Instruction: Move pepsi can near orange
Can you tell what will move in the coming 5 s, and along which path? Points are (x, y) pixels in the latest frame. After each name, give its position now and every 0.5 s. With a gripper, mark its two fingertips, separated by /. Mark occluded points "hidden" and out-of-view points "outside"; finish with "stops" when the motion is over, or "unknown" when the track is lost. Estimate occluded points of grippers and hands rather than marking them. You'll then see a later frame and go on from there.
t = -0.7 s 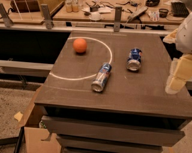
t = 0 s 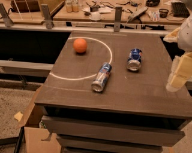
robot gripper: (164, 40)/(169, 89) (159, 37)/(172, 84) (154, 33)/(176, 78) (150, 31)/(177, 73) (144, 30)/(174, 70) (137, 32)/(170, 67) (130, 36)/(165, 64) (124, 40)/(161, 61) (124, 48)/(157, 63) (127, 55)/(150, 62) (127, 53)/(144, 58)

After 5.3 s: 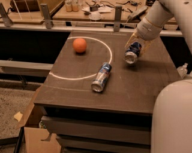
blue pepsi can: (133, 53) (124, 49) (113, 46) (106, 52) (100, 52) (94, 49) (92, 48) (91, 49) stops
robot gripper: (125, 48)/(140, 56) (119, 42)/(131, 53) (109, 38)/(119, 52) (101, 44)/(111, 57) (95, 45)/(104, 57) (89, 42)/(98, 55) (87, 41)/(96, 53) (83, 34)/(99, 56) (83, 26)/(107, 59) (99, 14)/(120, 49) (124, 0)/(137, 36)

